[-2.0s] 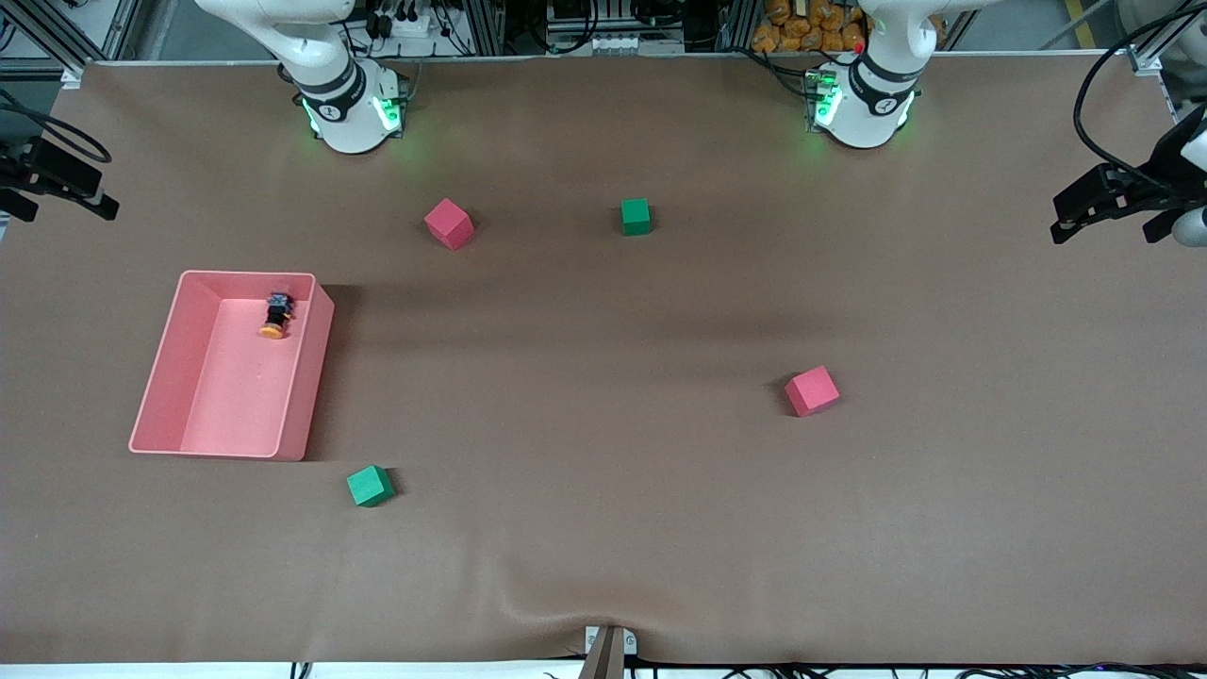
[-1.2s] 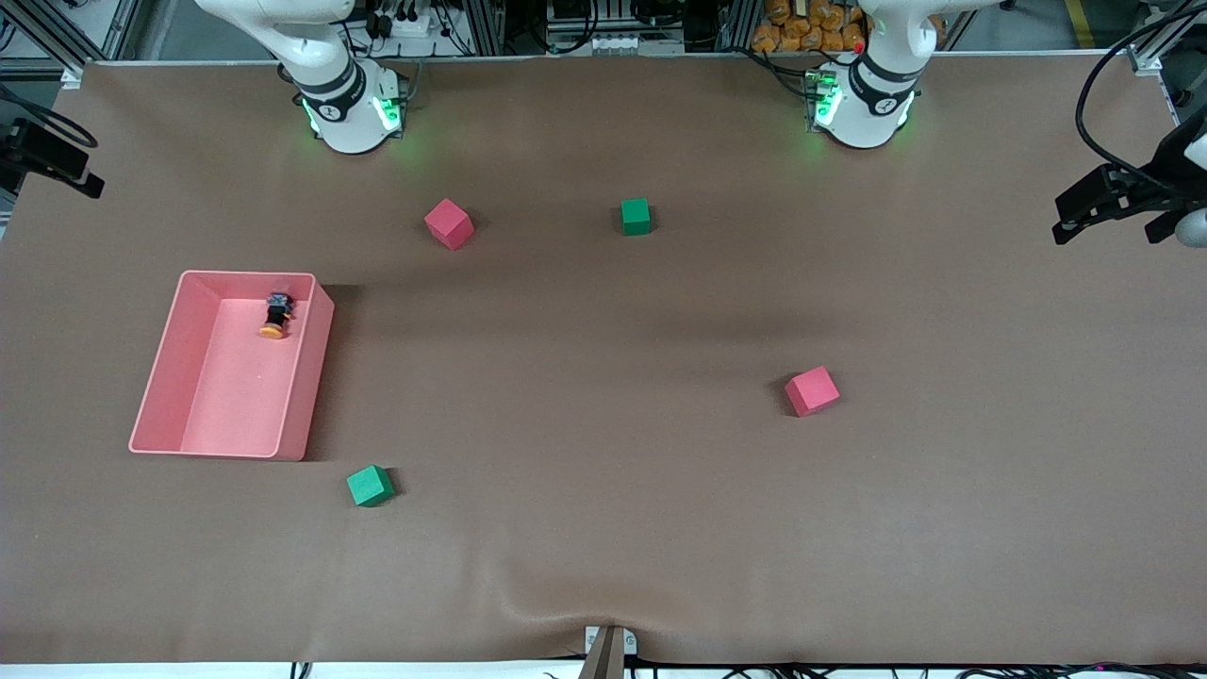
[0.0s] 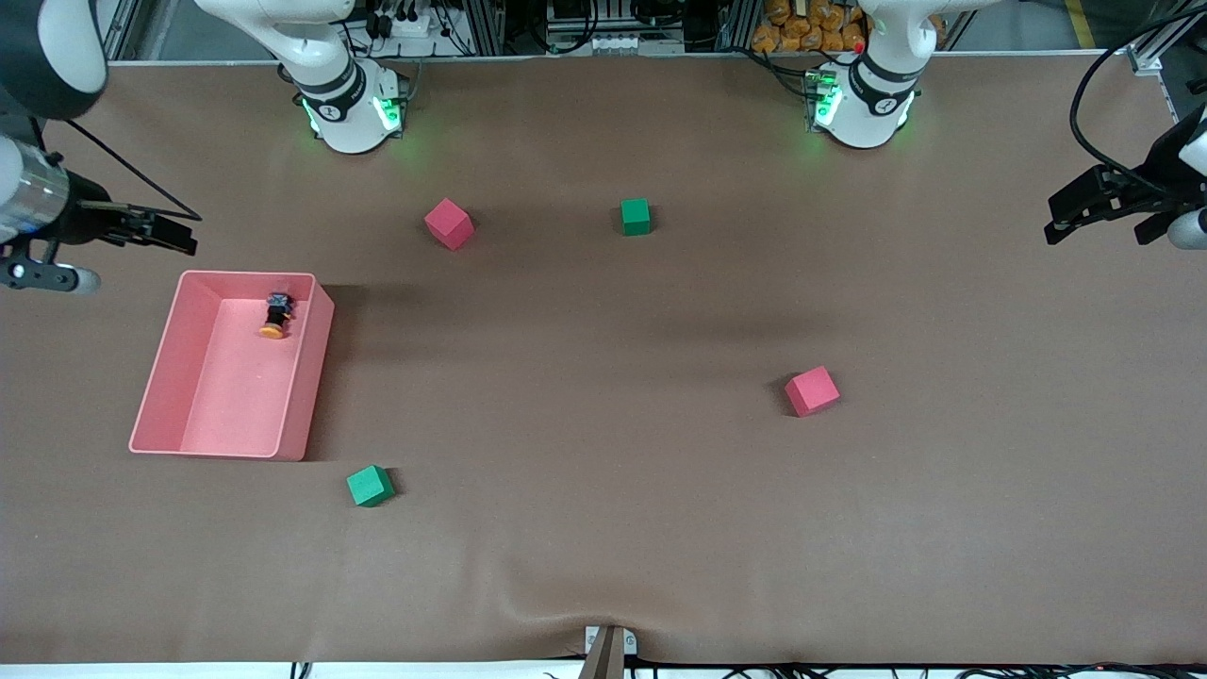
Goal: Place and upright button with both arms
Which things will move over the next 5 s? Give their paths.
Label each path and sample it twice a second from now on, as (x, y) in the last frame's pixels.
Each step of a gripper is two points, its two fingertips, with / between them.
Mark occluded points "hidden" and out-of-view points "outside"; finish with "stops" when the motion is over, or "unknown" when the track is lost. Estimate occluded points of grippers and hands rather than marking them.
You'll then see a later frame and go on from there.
robot's left gripper: (1052, 238)/(1136, 237) (1053, 242)/(1137, 240) (1044, 259)/(1124, 257) (1044, 259)/(1124, 257) (1045, 259)/(1125, 257) (1041, 258)/(1121, 256) (1026, 261)/(1106, 261) (1022, 261)/(1101, 262) (1012, 260)/(1092, 262) (1006, 259)/(1085, 262) (933, 268)/(1009, 275)
robot's right gripper: (128, 240)/(192, 248) (185, 264)/(241, 272) (227, 286)/(277, 290) (233, 307)/(281, 308) (237, 311)/(283, 311) (240, 311)/(285, 310) (256, 313)/(301, 310) (255, 315)/(301, 313) (259, 315)/(304, 313) (270, 318)/(296, 317) (257, 327)/(278, 325)

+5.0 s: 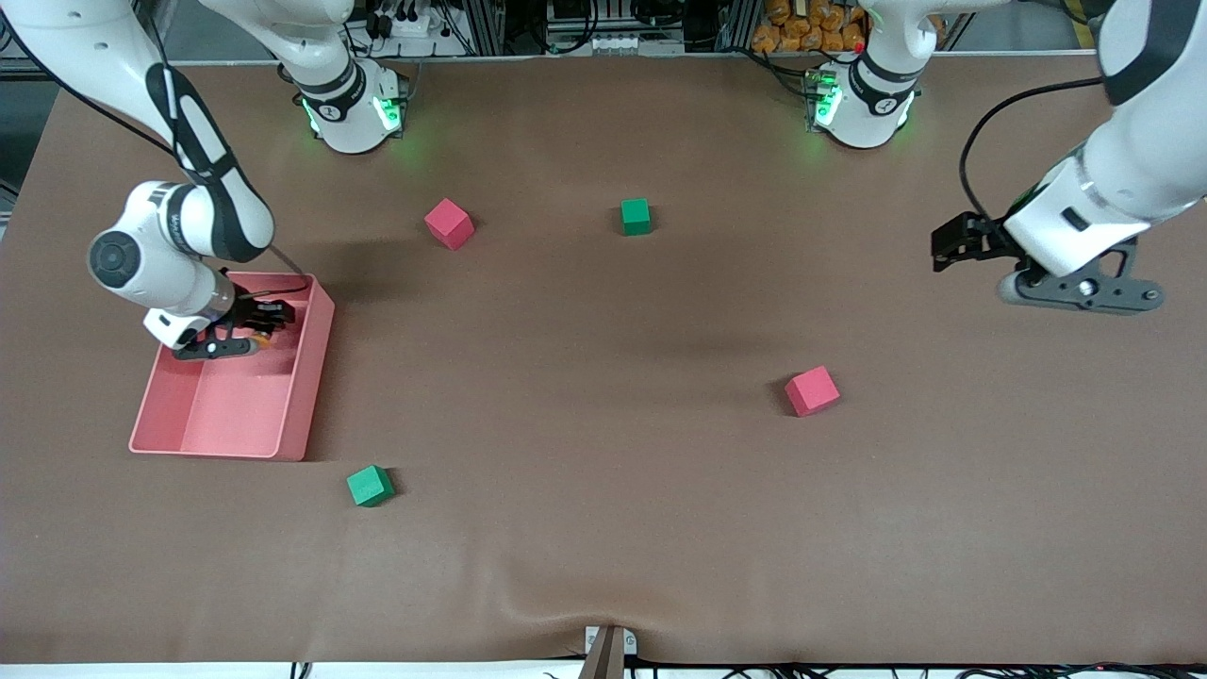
black push button with orange cap: (266, 324) (261, 329) (331, 325) hidden hidden hidden hidden (653, 315) stops
robot's left gripper: (936, 267)/(1012, 274) (913, 279)/(987, 286) (918, 289)/(991, 295) (905, 303)/(976, 309) (907, 303)/(978, 310) (902, 302)/(973, 309) (879, 300)/(949, 310) (877, 302)/(946, 311) (824, 301)/(891, 310) (748, 288)/(810, 295) (714, 299)/(774, 300)
robot's right gripper: (260, 326)/(280, 324) (213, 333)/(237, 327) (309, 344)/(332, 333) (465, 341)/(487, 331) (582, 317)/(603, 312) (628, 317)/(648, 312) (643, 317)/(669, 313) (621, 333)/(670, 327) (521, 345)/(577, 343) (400, 311)/(457, 300) (280, 281)/(345, 275)

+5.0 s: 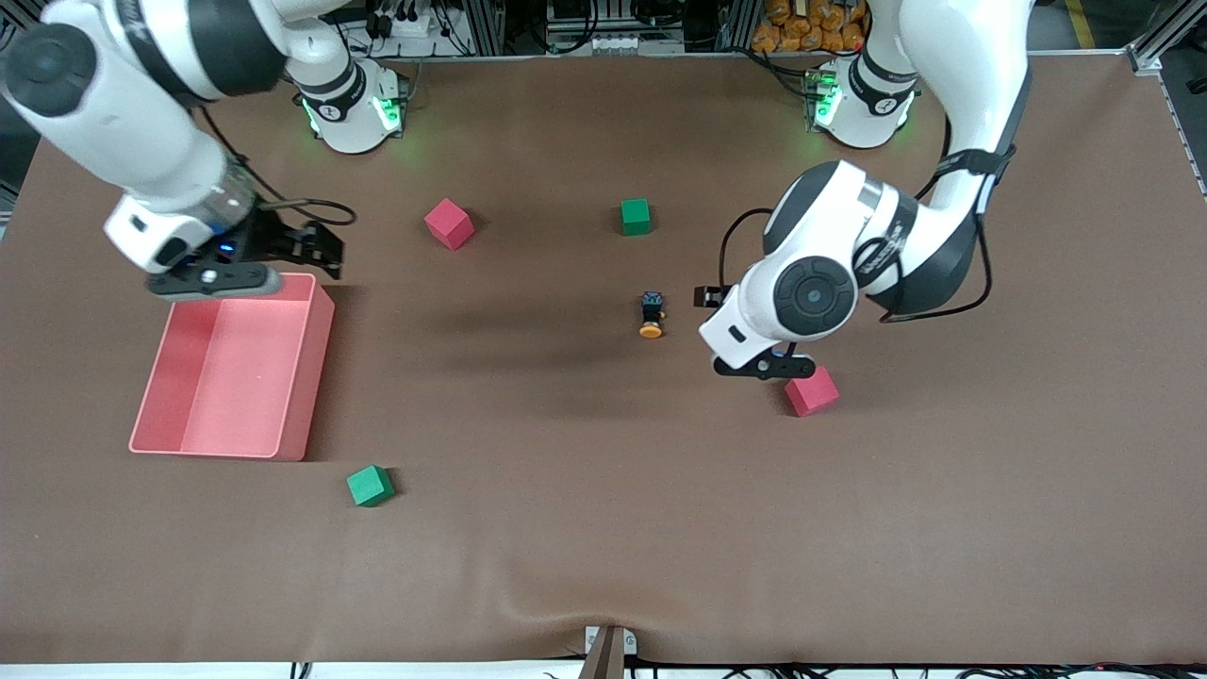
robot's left gripper: (712, 300)/(771, 302) (701, 307)/(759, 309) (701, 309)/(761, 310) (723, 321)/(782, 320) (719, 318)/(778, 318) (716, 316)/(775, 316) (710, 309)/(769, 310) (697, 299)/(754, 302) (675, 291)/(730, 296) (666, 298)/(719, 305) (645, 308)/(689, 315)
robot's right gripper: (267, 279)/(333, 273) (127, 275)/(201, 263) (54, 242)/(138, 231) (37, 235)/(122, 226) (65, 210)/(142, 211) (73, 205)/(146, 214) (66, 204)/(139, 213) (35, 204)/(116, 207) (31, 204)/(113, 206) (45, 196)/(125, 198) (35, 206)/(118, 209)

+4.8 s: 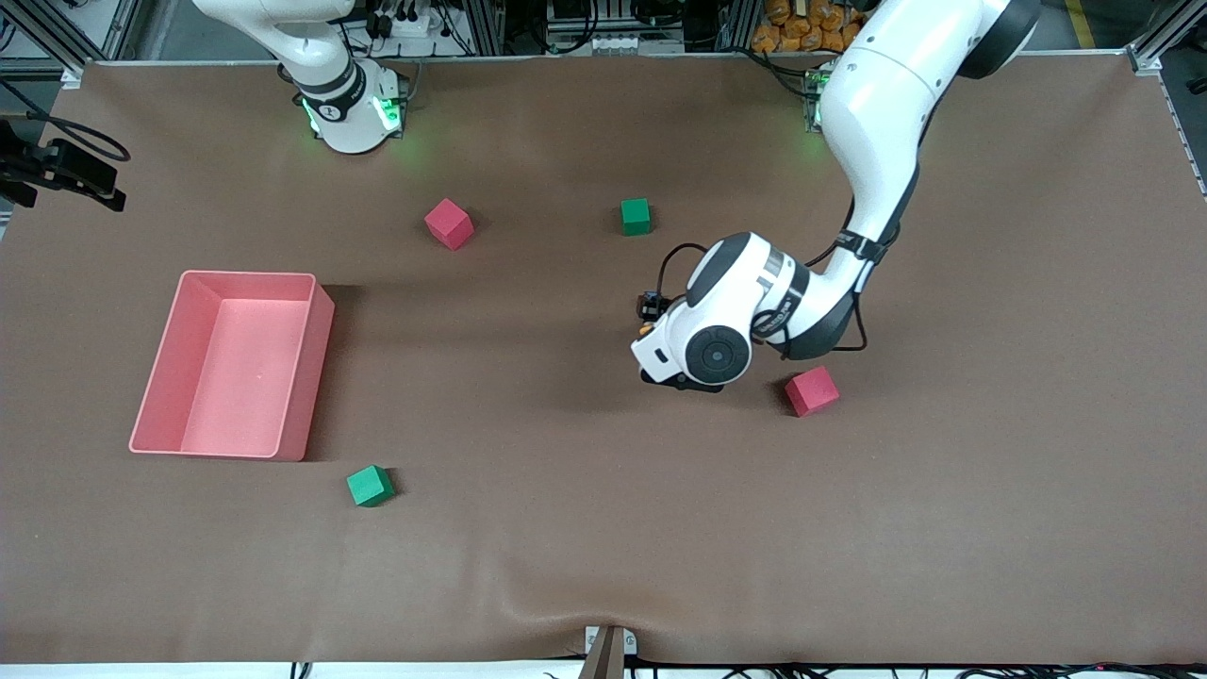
black push button with orange cap: (653, 315) hidden hidden hidden hidden hidden hidden hidden hidden hidden (623, 401)
robot's left gripper: (654, 303)/(700, 310) (637, 311)/(679, 318) (630, 303)/(668, 308) (629, 299)/(665, 304) (631, 293)/(664, 298) (635, 291)/(666, 295) (640, 293)/(667, 297) (646, 301)/(667, 302) (636, 320)/(657, 319) (605, 364)/(626, 359) (594, 388)/(616, 380)
robot's right gripper: (37, 200)/(119, 203) (41, 226)/(123, 229) (28, 239)/(104, 241) (19, 241)/(98, 239) (42, 241)/(122, 237) stops

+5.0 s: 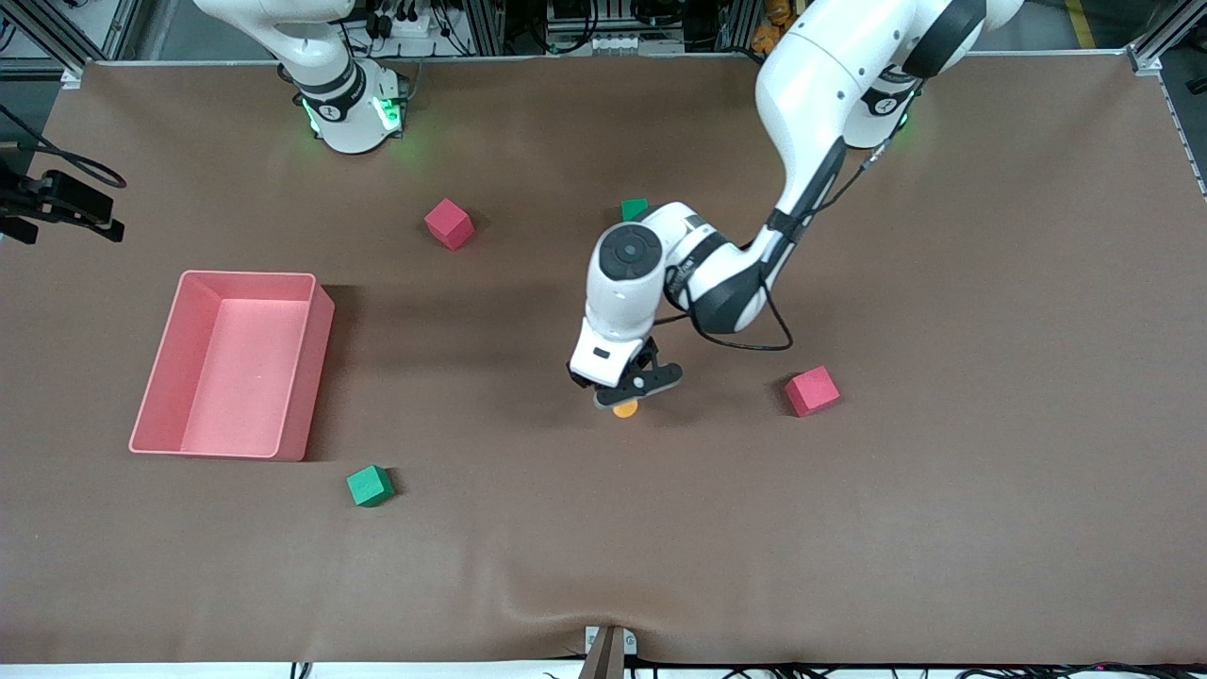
black push button with orange cap: (624, 402) (605, 389) (597, 381) (594, 378) (592, 373) (589, 368) stops
robot's left gripper: (595, 388)/(617, 380) (579, 384)/(598, 375) (576, 378)/(594, 369) (575, 377)/(594, 369) (561, 371)/(599, 354) (556, 346)/(600, 320) (593, 326)/(645, 293) (768, 346)/(828, 311) (947, 328)/(1023, 304) (1045, 285)/(1125, 266) (1053, 249)/(1133, 232)

